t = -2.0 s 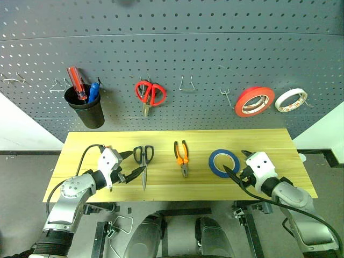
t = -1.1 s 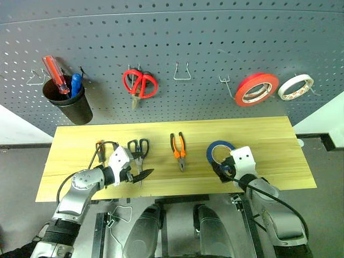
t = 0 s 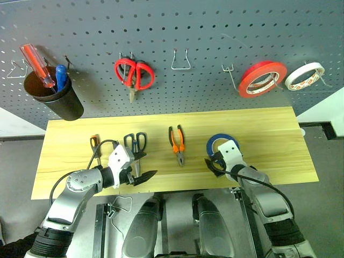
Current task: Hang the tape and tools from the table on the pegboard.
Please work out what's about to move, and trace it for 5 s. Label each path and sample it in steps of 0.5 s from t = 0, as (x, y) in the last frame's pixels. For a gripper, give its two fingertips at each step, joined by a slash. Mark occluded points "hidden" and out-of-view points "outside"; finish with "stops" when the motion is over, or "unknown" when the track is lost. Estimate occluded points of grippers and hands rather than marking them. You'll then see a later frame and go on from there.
blue tape roll: (223, 148) (223, 148) (225, 150) (243, 144) (266, 135) (263, 112) (246, 83) (240, 86) (220, 82) (218, 76) (217, 76)
left gripper: (147, 154)/(157, 170) (145, 153)/(156, 169) (144, 149)/(156, 166) (149, 134)/(162, 153) (155, 115)/(169, 137) (156, 102)/(172, 125) (157, 100)/(171, 122) (156, 102)/(170, 124) (155, 101)/(170, 123) (154, 101)/(169, 123) (152, 104)/(168, 125)
right gripper: (205, 159)/(221, 153) (206, 161)/(221, 153) (211, 159)/(217, 155) (225, 151)/(233, 148) (244, 142)/(253, 138) (238, 121)/(249, 117) (221, 95)/(232, 90) (217, 94)/(227, 90) (200, 90)/(210, 87) (197, 83)/(207, 80) (190, 89)/(214, 80)

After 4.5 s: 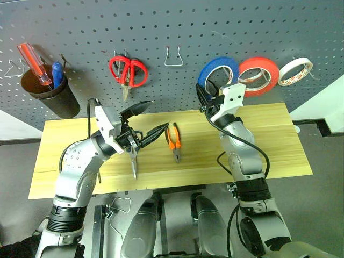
blue tape roll: (218, 76) (217, 76) (218, 77) (217, 77) (217, 77) (219, 75) (220, 69) (220, 68) stops
orange and black pliers: (174, 142) (174, 142) (174, 142) (173, 142) (173, 142) (173, 141) (172, 138) (172, 138) (171, 138) stops
blue-handled scissors: (133, 150) (133, 150) (133, 150) (132, 150) (132, 150) (131, 149) (130, 146) stops
left gripper: (154, 101)/(169, 123) (152, 104)/(168, 125) (146, 117)/(164, 133) (140, 130)/(157, 140) (126, 142)/(144, 151) (113, 145)/(131, 156) (115, 147)/(134, 159) (114, 148)/(134, 159) stops
right gripper: (197, 83)/(207, 80) (190, 89)/(214, 80) (192, 123)/(214, 109) (190, 146)/(209, 128) (172, 142)/(194, 131) (166, 142)/(185, 135) (160, 142)/(181, 135) (156, 144)/(179, 135) (161, 146)/(178, 138) (160, 144)/(178, 137) (161, 146)/(175, 139)

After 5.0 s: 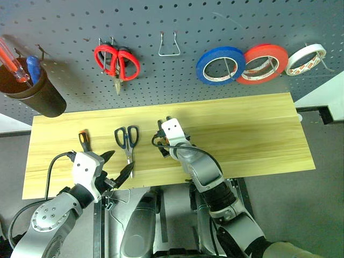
blue tape roll: (221, 66) (220, 66) (221, 65) (223, 66) (226, 73) (220, 81) (218, 82) stops
orange and black pliers: (169, 137) (166, 136) (162, 130) (172, 134) (201, 114) (210, 102) (193, 68) (177, 34) (159, 29) (167, 25) (170, 30)
blue-handled scissors: (127, 146) (127, 146) (128, 145) (128, 145) (132, 146) (133, 151) stops
left gripper: (115, 150)/(135, 161) (115, 150)/(135, 161) (129, 157)/(147, 171) (141, 157)/(155, 175) (120, 142)/(136, 159) (127, 125)/(142, 144) (124, 122)/(141, 141) (122, 120)/(139, 138) (122, 123)/(140, 140) (122, 122)/(141, 139) (123, 120)/(142, 138)
right gripper: (161, 146)/(175, 139) (161, 141)/(174, 135) (156, 135)/(169, 129) (165, 138)/(178, 131) (189, 121)/(209, 106) (197, 109)/(219, 94) (179, 68)/(205, 58) (161, 27)/(190, 22) (143, 21)/(171, 19) (151, 13)/(179, 12) (154, 19)/(181, 17)

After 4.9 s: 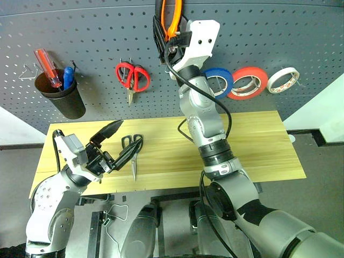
orange and black pliers: (169, 28) (171, 34) (174, 32) (181, 28) (181, 36) (181, 45) (181, 55) (186, 57) (189, 59) stops
left gripper: (124, 120)/(142, 138) (123, 119)/(142, 138) (124, 118)/(143, 137) (126, 118)/(144, 138) (126, 122)/(144, 141) (132, 136)/(148, 157) (139, 150)/(151, 172) stops
right gripper: (154, 16)/(181, 15) (156, 26)/(183, 24) (159, 23)/(186, 22) (167, 21)/(194, 18) (166, 32)/(193, 30) (166, 42)/(195, 38) (167, 53)/(197, 47) (170, 61)/(201, 54) (174, 67)/(204, 59) (177, 68)/(207, 61) (179, 67)/(209, 61)

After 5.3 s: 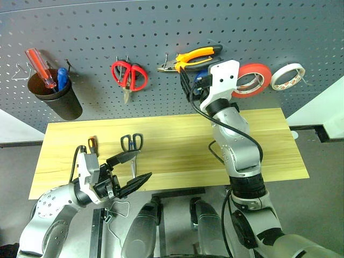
blue-handled scissors: (132, 152) (133, 152) (133, 152) (133, 151) (135, 151) (135, 151) (135, 149) (137, 146) (139, 145) (138, 143) (141, 143)
left gripper: (140, 150)/(152, 173) (138, 149)/(151, 171) (135, 148)/(150, 169) (121, 148)/(141, 162) (107, 152)/(133, 149) (117, 149)/(140, 149) (119, 147)/(140, 149) (124, 146)/(144, 148) (128, 145)/(147, 148) (131, 144)/(144, 145) (139, 145)/(143, 146)
right gripper: (180, 67)/(211, 61) (191, 80)/(221, 72) (204, 96)/(232, 86) (202, 114)/(229, 101) (188, 133)/(210, 116) (188, 135)/(210, 118) (188, 137)/(211, 120) (189, 139)/(212, 121) (189, 139)/(213, 122) (190, 139)/(214, 122) (191, 138)/(215, 121)

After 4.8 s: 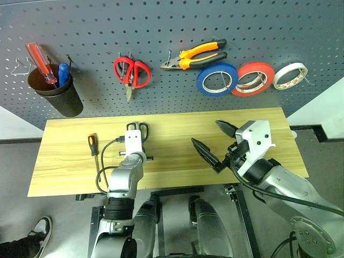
blue tape roll: (218, 79) (218, 79) (219, 79) (220, 79) (220, 80) (220, 80) (220, 80) (219, 80) (218, 80) (216, 80) (226, 82)
orange and black pliers: (194, 56) (195, 56) (196, 56) (197, 56) (197, 56) (197, 56) (197, 56) (197, 56) (196, 57) (193, 57) (205, 59)
blue-handled scissors: (138, 141) (146, 146) (154, 139) (165, 124) (142, 98) (138, 92) (135, 90) (130, 86) (129, 85) (133, 86) (145, 82)
left gripper: (135, 144)/(140, 144) (144, 148)/(147, 149) (150, 143)/(154, 144) (157, 132)/(162, 133) (136, 106)/(142, 108) (134, 100)/(139, 101) (131, 98)/(136, 99) (126, 94)/(132, 95) (120, 98)/(130, 99) (112, 111)/(132, 113) (58, 143)/(84, 146)
right gripper: (191, 138)/(216, 120) (191, 138)/(215, 121) (195, 138)/(218, 118) (202, 134)/(225, 110) (212, 138)/(236, 112) (212, 139)/(235, 113) (211, 140)/(235, 116) (212, 143)/(235, 119) (211, 144)/(234, 121) (209, 146)/(232, 123) (206, 153)/(227, 129)

